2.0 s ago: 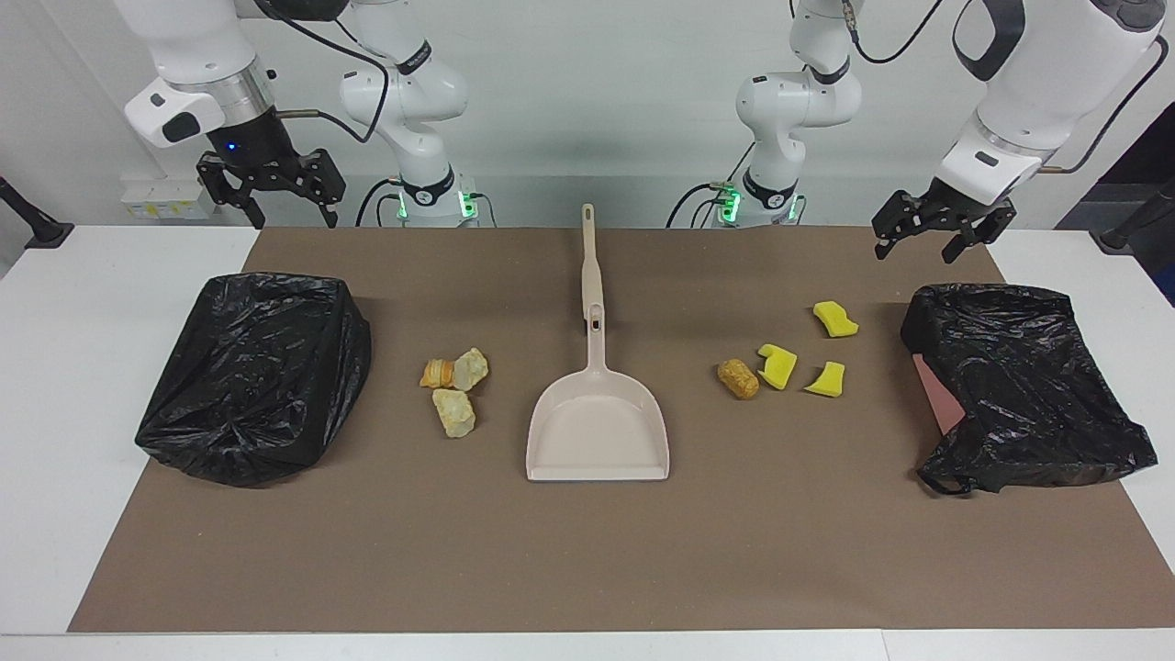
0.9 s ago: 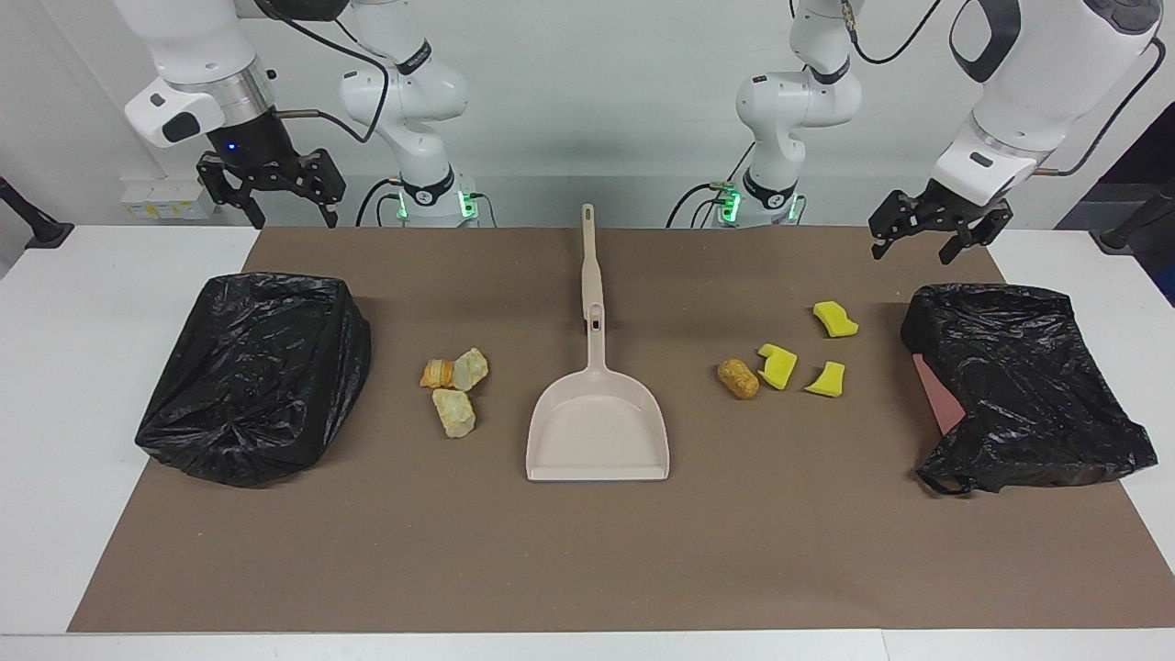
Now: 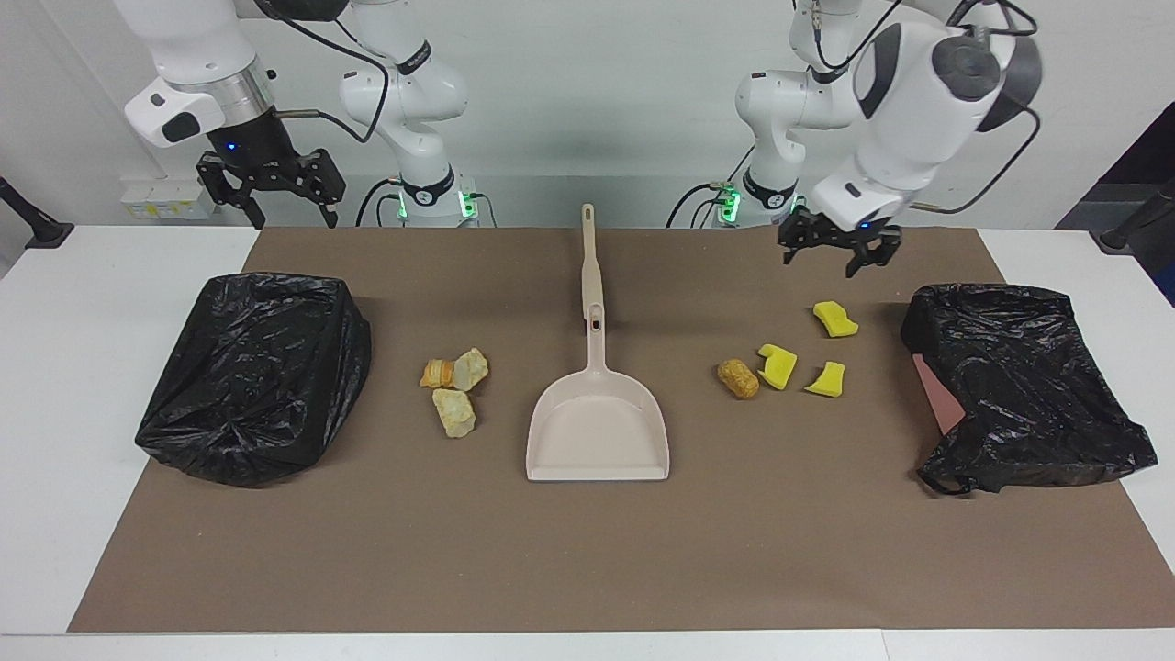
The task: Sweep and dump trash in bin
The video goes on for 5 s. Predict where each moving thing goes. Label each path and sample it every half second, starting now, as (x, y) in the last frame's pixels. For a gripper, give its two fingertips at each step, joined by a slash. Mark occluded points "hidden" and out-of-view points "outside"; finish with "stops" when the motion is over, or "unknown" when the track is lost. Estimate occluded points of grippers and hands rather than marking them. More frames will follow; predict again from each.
beige hand brush: (591, 275) (591, 275) (591, 275) (591, 275) (591, 275) (591, 277) (652, 279) (740, 285) (822, 277) (838, 282) (817, 313)
yellow sponge piece: (835, 319) (835, 319) (835, 319) (835, 319) (835, 319) (835, 319) (835, 319) (835, 319) (835, 319) (832, 323) (811, 349)
robot's left gripper: (794, 261)/(851, 272) (699, 261)/(750, 271) (613, 252)/(659, 261) (567, 242)/(609, 251) (567, 249)/(596, 255) (584, 251)/(595, 252) (635, 245)/(647, 244) (711, 252)/(722, 246) (788, 249)/(798, 240) (806, 255)/(816, 248) (785, 290)/(797, 286)
robot's right gripper: (263, 225)/(330, 224) (263, 225)/(330, 224) (263, 225)/(330, 224) (263, 225)/(330, 224) (263, 225)/(330, 224) (263, 225)/(330, 224) (275, 225)/(343, 223) (384, 252)/(447, 246) (534, 313)/(587, 312) (569, 346)/(618, 346) (580, 341)/(615, 341)

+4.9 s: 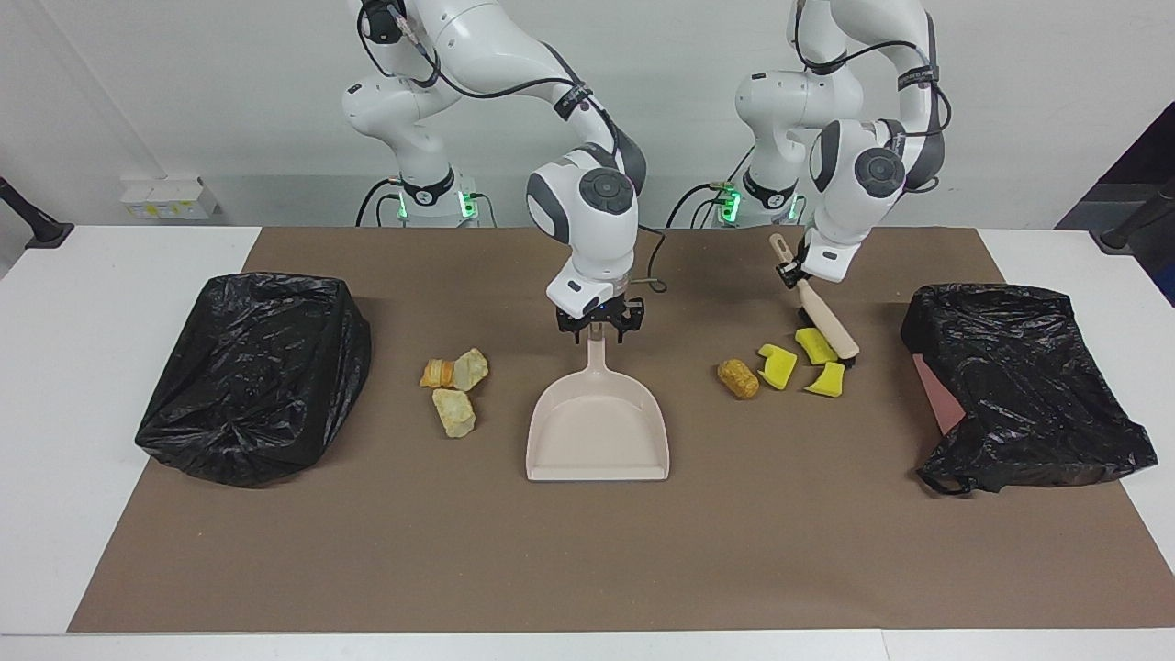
beige dustpan: (597, 415) (599, 417) (572, 399) (599, 372) (624, 369) (641, 367) (638, 369) (636, 369) (580, 367) (474, 359) (291, 338)
beige hand brush: (821, 310) (792, 334) (838, 331) (857, 334) (827, 357) (776, 368) (686, 346) (688, 341) (708, 330) (702, 313) (650, 291)
yellow sponge piece: (815, 345) (781, 370) (800, 376) (797, 376) (786, 376) (750, 371) (664, 348) (654, 347) (611, 347) (516, 338) (339, 317)
yellow sponge piece: (777, 365) (753, 383) (753, 384) (753, 384) (752, 384) (724, 376) (642, 355) (624, 355) (570, 351) (467, 340) (289, 318)
yellow sponge piece: (826, 380) (801, 414) (801, 415) (801, 415) (792, 417) (753, 413) (664, 391) (643, 390) (579, 391) (466, 385) (285, 362)
brown bread roll: (738, 378) (729, 385) (729, 386) (729, 386) (729, 386) (703, 384) (633, 381) (615, 384) (550, 382) (435, 372) (252, 349)
robot's left gripper: (790, 286)/(801, 282) (765, 307)/(777, 305) (805, 297)/(818, 294) (832, 300)/(845, 299) (816, 329)/(829, 328) (761, 336)/(773, 337) (670, 312)/(683, 314) (665, 307)/(677, 309) (725, 302)/(738, 302) (673, 281)/(685, 279) (629, 264)/(641, 263)
robot's right gripper: (577, 340)/(618, 340) (586, 344)/(603, 344) (518, 326)/(535, 319) (519, 337)/(526, 324) (559, 338)/(564, 325) (566, 340)/(571, 327) (563, 340)/(568, 327) (562, 341)/(567, 328) (517, 336)/(525, 323) (382, 300)/(396, 287) (181, 282)/(199, 269)

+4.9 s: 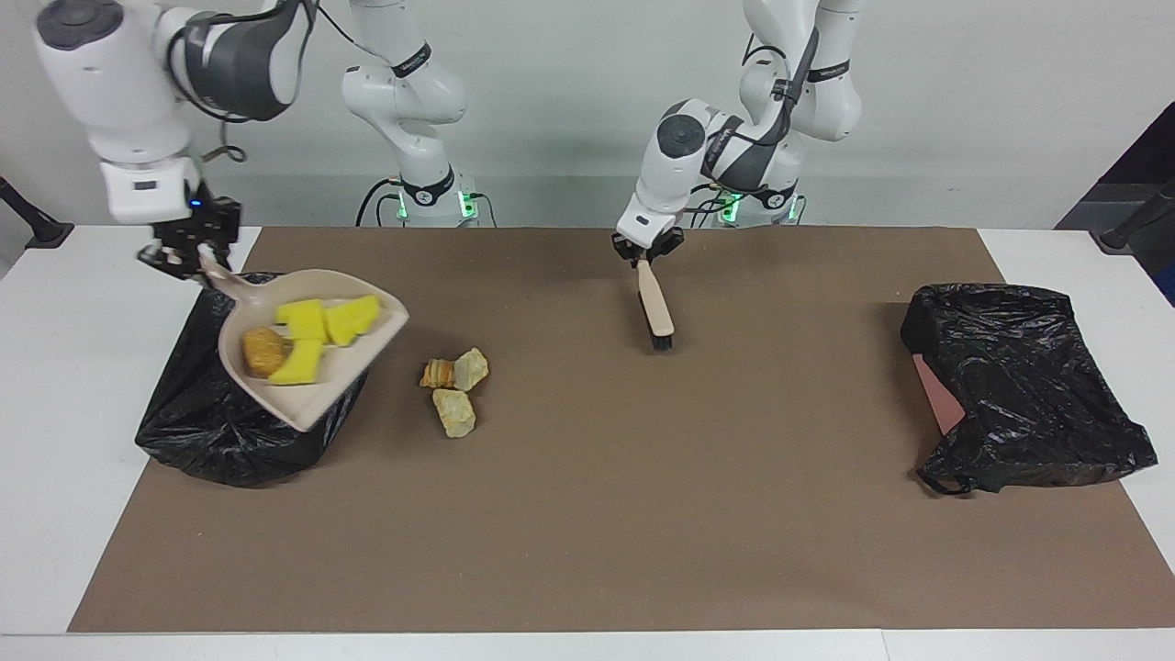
beige dustpan: (305, 340) (200, 329) (208, 318) (211, 306) (208, 281) (256, 258) (372, 281) (481, 338) (569, 406) (619, 438) (653, 451)
beige hand brush: (652, 292) (637, 288) (631, 289) stops
yellow sponge piece: (352, 318) (249, 310) (278, 304) (291, 301) (282, 304) stops
yellow sponge piece: (303, 319) (198, 307) (238, 311) (267, 313) (272, 312) (268, 314) (259, 318) stops
yellow sponge piece: (297, 364) (205, 353) (256, 356) (292, 356) stops
brown bread roll: (264, 351) (169, 340) (227, 352) (269, 361) (269, 364) (256, 366) (248, 372) stops
robot's left gripper: (633, 266)/(644, 265) (618, 264)/(629, 263) (605, 266)/(640, 263) (645, 291)/(688, 287) (713, 303)/(760, 302) (803, 291)/(855, 295) (882, 267)/(940, 268) (898, 260)/(959, 260) (901, 258)/(962, 257) (895, 256)/(957, 255) (890, 256)/(951, 256)
robot's right gripper: (207, 285)/(224, 272) (84, 274)/(101, 260) (109, 287)/(117, 270) (100, 272)/(104, 253) (115, 232)/(121, 213) (142, 178)/(152, 162) (291, 210)/(305, 199) (429, 250)/(446, 243) (542, 318)/(561, 317) (624, 362)/(642, 361) (638, 376)/(655, 374)

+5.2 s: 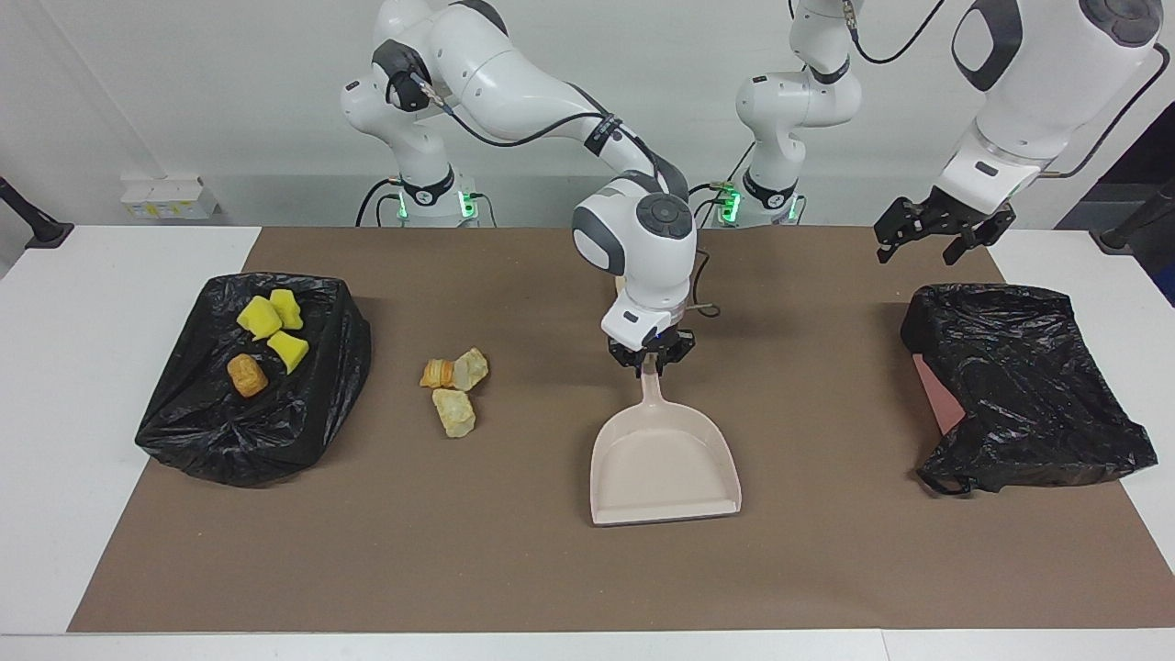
beige dustpan: (663, 455) (664, 455) (665, 455) (665, 455) (665, 455) (662, 453) (673, 451) (699, 428) (686, 392) (655, 366) (630, 349)
beige hand brush: (628, 290) (628, 290) (628, 290) (628, 290) (628, 290) (628, 290) (620, 289) (529, 295) (451, 333) (436, 348) (493, 337)
striped croissant piece: (437, 373) (437, 373) (437, 373) (437, 373) (437, 373) (437, 373) (437, 373) (437, 373) (441, 372) (452, 371) (521, 357)
small bread chunk: (470, 369) (470, 369) (470, 369) (470, 369) (470, 369) (470, 369) (470, 369) (470, 369) (472, 369) (478, 369) (537, 374)
robot's left gripper: (884, 259)/(946, 260) (850, 291)/(912, 296) (761, 336)/(820, 340) (672, 371)/(727, 372) (635, 375)/(687, 376) (643, 381)/(660, 381) (666, 374)/(684, 376) (731, 350)/(747, 359) (750, 327)/(761, 340) (716, 315)/(724, 328) (692, 312)/(698, 325)
robot's right gripper: (639, 375)/(657, 373) (620, 356)/(666, 352) (601, 264)/(652, 258) (596, 243)/(639, 234) (597, 251)/(638, 243) (606, 253)/(628, 249) (603, 247)/(615, 245) (528, 250)/(541, 250) (414, 289)/(428, 290) (412, 305)/(426, 305) (479, 292)/(492, 290)

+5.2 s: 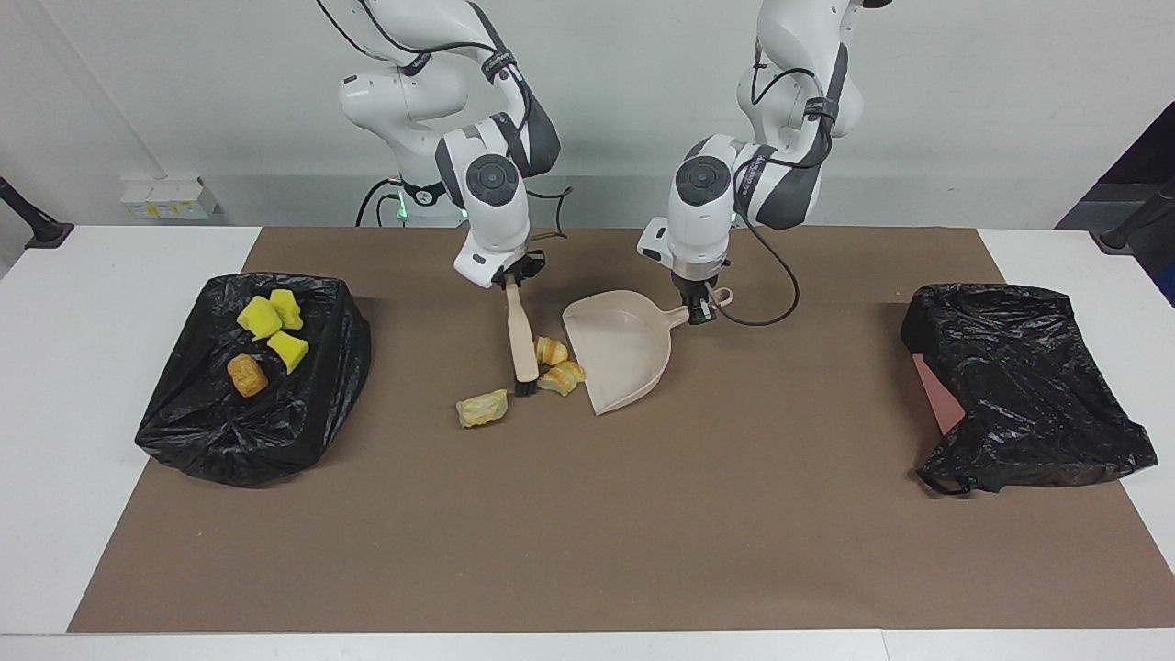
beige dustpan: (622, 345) (617, 345) (617, 345) (617, 345) (615, 345) (617, 347) (644, 357) (704, 360) (784, 356) (867, 351) (977, 325)
beige hand brush: (520, 330) (579, 314) (513, 358) (444, 404) (537, 359) (564, 322) (526, 289) (568, 273) (584, 275) stops
striped croissant piece: (549, 351) (616, 336) (615, 336) (613, 336) (611, 336) (622, 333) (650, 342) (708, 342) (781, 338) (860, 332) (972, 309)
small bread chunk: (562, 376) (618, 364) (618, 364) (617, 364) (625, 360) (633, 362) (663, 373) (725, 379) (804, 377) (889, 373) (999, 345)
large pale bread chunk: (483, 408) (483, 408) (483, 408) (483, 408) (576, 370) (602, 360) (629, 372) (691, 375) (772, 371) (858, 365) (968, 340)
robot's left gripper: (688, 310)/(694, 323) (681, 313)/(686, 326) (681, 315)/(686, 328) (680, 315)/(686, 327) (679, 313)/(685, 325) (680, 314)/(685, 327) (713, 331)/(719, 344) (776, 339)/(783, 354) (852, 330)/(861, 346) (941, 327)/(952, 342) (1055, 298)/(1067, 312)
robot's right gripper: (503, 287)/(516, 284) (562, 265)/(575, 261) (459, 292)/(473, 290) (413, 354)/(428, 351) (504, 317)/(516, 311) (545, 277)/(557, 271) (514, 239)/(528, 238) (565, 224)/(577, 224) (576, 237)/(588, 237) (574, 245)/(591, 244) (565, 258)/(609, 256)

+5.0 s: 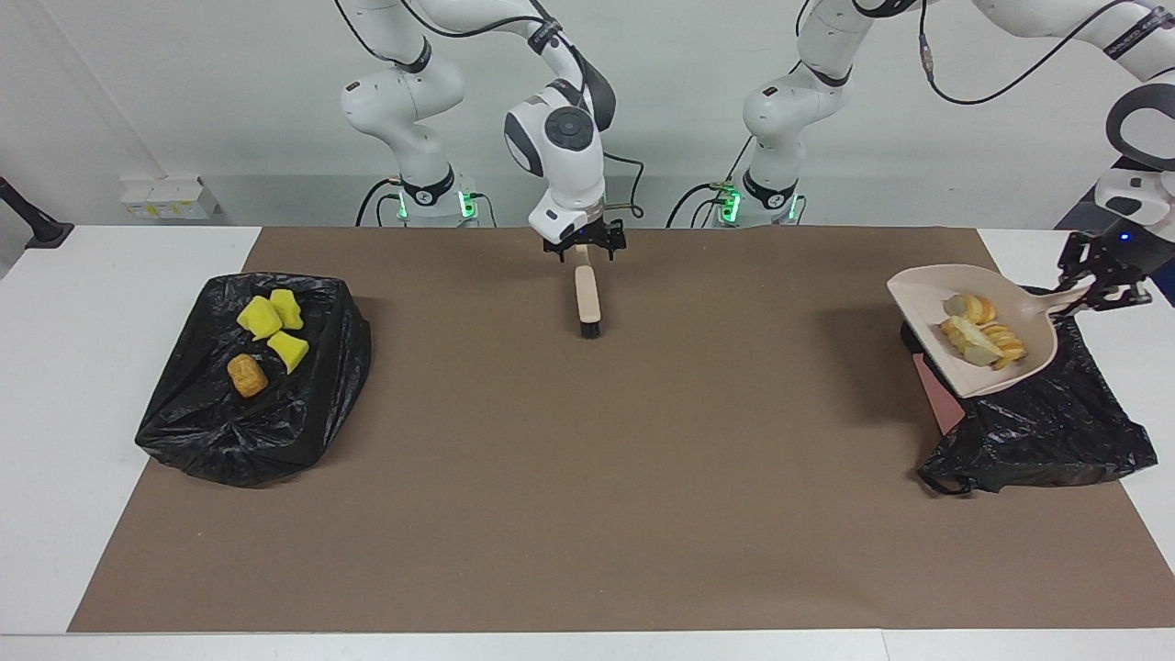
beige dustpan: (979, 325) (1043, 340) (1071, 354) (1128, 326) (1132, 314) (1041, 339) (928, 367) (838, 367) (742, 361) (665, 382) (632, 413)
striped croissant piece: (973, 308) (1028, 324) (1016, 346) (994, 356) (993, 356) (993, 356) hidden (993, 356) stops
small bread chunk: (1001, 345) (1054, 359) (1032, 383) (1027, 396) stops
large pale bread chunk: (969, 340) (1018, 361) (999, 390) (1001, 391) (1001, 391) (1001, 391) hidden (1001, 391) stops
robot's left gripper: (1057, 297)/(1069, 312) (1155, 299)/(1169, 314) (1173, 298)/outside outside outside (1121, 267)/(1137, 282) (976, 288)/(997, 298) (858, 281)/(878, 287) (749, 269)/(768, 273) (663, 298)/(681, 302) (622, 345)/(639, 347)
robot's right gripper: (564, 259)/(609, 257) (518, 260)/(567, 260) (395, 266)/(450, 269) (273, 243)/(338, 247) (255, 212)/(320, 216) (258, 202)/(324, 205) stops

